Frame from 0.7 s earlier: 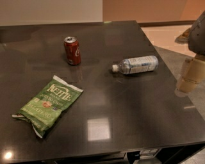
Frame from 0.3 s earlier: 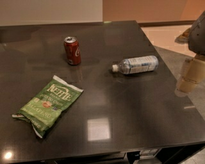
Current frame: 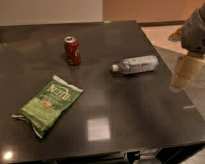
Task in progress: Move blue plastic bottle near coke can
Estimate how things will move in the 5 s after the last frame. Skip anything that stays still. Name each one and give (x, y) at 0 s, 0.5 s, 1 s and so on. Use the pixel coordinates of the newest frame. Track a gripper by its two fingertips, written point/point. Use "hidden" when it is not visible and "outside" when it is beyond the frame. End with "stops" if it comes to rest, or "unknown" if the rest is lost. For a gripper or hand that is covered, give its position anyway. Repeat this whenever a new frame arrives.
blue-labeled plastic bottle: (137, 65) (137, 65) (137, 65) (137, 65) (137, 65) (137, 65) (137, 65) (135, 64) (129, 61) (121, 57) (112, 57)
robot gripper: (174, 90)/(169, 39) (163, 79)/(157, 35) (156, 74)/(148, 35) (151, 71)/(142, 38) (148, 71)/(138, 42) (147, 73)/(136, 46) (145, 72)/(137, 53) (142, 70)/(136, 57) (136, 66)/(131, 53) (128, 63)/(123, 50) (119, 63)/(115, 50)

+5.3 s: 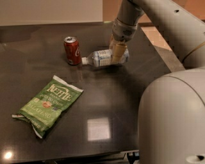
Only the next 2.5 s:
blue-labeled plastic bottle: (107, 58) (102, 59) (98, 59) (94, 59) stops
robot gripper: (114, 63)/(110, 51) (109, 64)/(105, 51) (105, 64)/(100, 52) (101, 64)/(97, 52) (102, 66)/(94, 47) (103, 68)/(93, 44)

